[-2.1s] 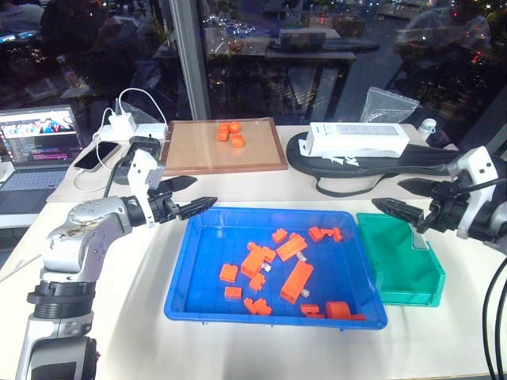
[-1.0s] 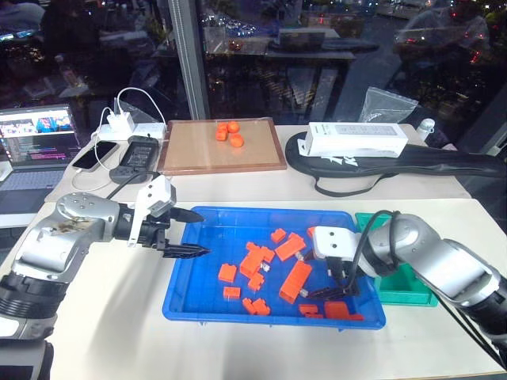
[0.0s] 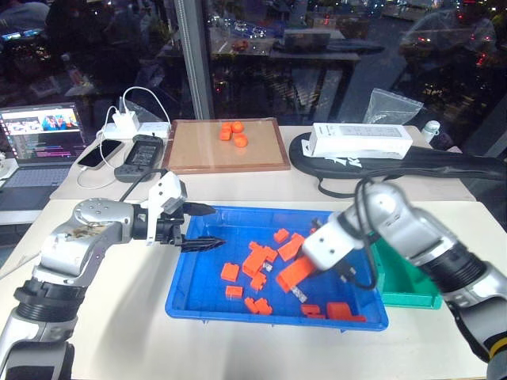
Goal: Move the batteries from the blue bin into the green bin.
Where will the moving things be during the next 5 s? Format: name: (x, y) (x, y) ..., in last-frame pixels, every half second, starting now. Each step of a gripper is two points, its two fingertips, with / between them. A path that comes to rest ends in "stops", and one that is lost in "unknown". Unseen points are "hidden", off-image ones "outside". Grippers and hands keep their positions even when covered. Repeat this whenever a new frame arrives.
gray battery: (295, 291) (295, 291) (295, 291) (296, 289) (317, 275) (403, 240) (404, 259) (394, 274) hidden (394, 274) (394, 274)
long orange block: (297, 272) (329, 216) (323, 250) hidden hidden (323, 250) stops
medium orange block: (291, 248) (291, 248) (291, 248) (291, 248) (291, 248) (291, 248) (291, 248) (291, 248) (291, 249) (322, 227) (321, 233)
left gripper: (216, 211)/(226, 241) (223, 209)/(230, 241) (226, 210)/(234, 241) (227, 211)/(234, 243) (227, 214)/(234, 246) (234, 211)/(237, 245) (231, 209)/(234, 242) (227, 210)/(231, 242) (221, 212)/(227, 245) (223, 201)/(230, 233) (226, 201)/(232, 233)
right gripper: (301, 257)/(311, 275) (334, 208)/(337, 224) (311, 241)/(322, 281) (293, 269)/(296, 299) (313, 269)/(312, 278) (401, 237)/(399, 244) (355, 231)/(355, 254) (300, 226)/(303, 259) (292, 241)/(294, 256) (317, 218)/(320, 239) (300, 235)/(304, 268)

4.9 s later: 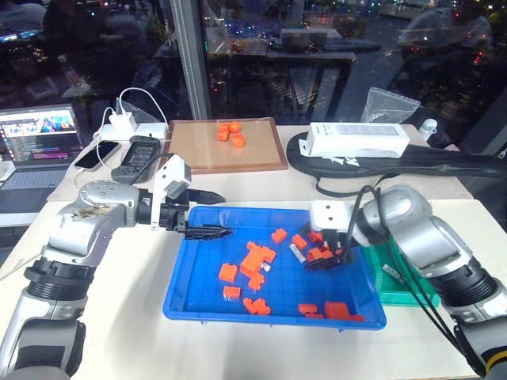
gray battery: (298, 253) (298, 253) (295, 254) (308, 228) (381, 234) (396, 253) (398, 255) hidden hidden (398, 255) (398, 255)
T-shaped orange block: (256, 260) (256, 260) (256, 260) (256, 260) (256, 260) (256, 260) (256, 260) (256, 260) (253, 255) (291, 244) (301, 246)
small narrow orange block: (299, 241) (299, 241) (295, 238) (295, 238) (295, 238) (295, 238) (295, 238) hidden hidden hidden (292, 234)
small notched orange block: (257, 282) (257, 282) (257, 282) (257, 282) (257, 282) (257, 282) (257, 282) (257, 282) (267, 289) stops
left gripper: (227, 200)/(233, 232) (223, 203)/(228, 235) (219, 205)/(226, 237) (220, 198)/(227, 229) (226, 196)/(232, 227) (226, 196)/(233, 226) (223, 196)/(230, 227) (219, 200)/(225, 231) stops
right gripper: (300, 232)/(304, 266) (301, 246)/(303, 275) (292, 247)/(291, 264) (308, 224)/(306, 233) (382, 231)/(379, 238) (369, 221)/(361, 244) (301, 221)/(296, 254) (278, 237)/(270, 265) (270, 239)/(263, 255) (307, 231)/(301, 244) (302, 215)/(290, 243)

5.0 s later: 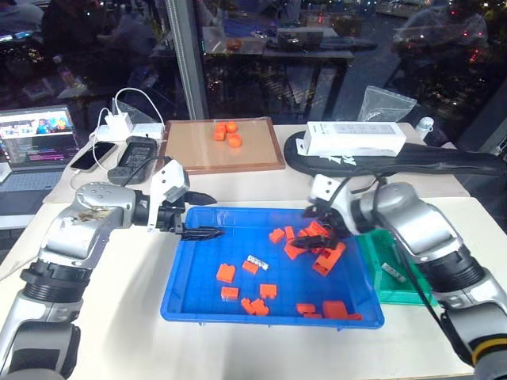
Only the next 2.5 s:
gray battery: (260, 262) (260, 262) (262, 260) (312, 256) (364, 261) (394, 264)
left gripper: (217, 201)/(224, 233) (215, 202)/(223, 233) (216, 203)/(223, 234) (225, 195)/(232, 226) (234, 184)/(243, 216) (237, 173)/(247, 205)
right gripper: (302, 215)/(290, 243) (272, 241)/(265, 272) (265, 255)/(261, 264) (322, 241)/(311, 254) (382, 234)/(362, 251) (426, 215)/(402, 237)

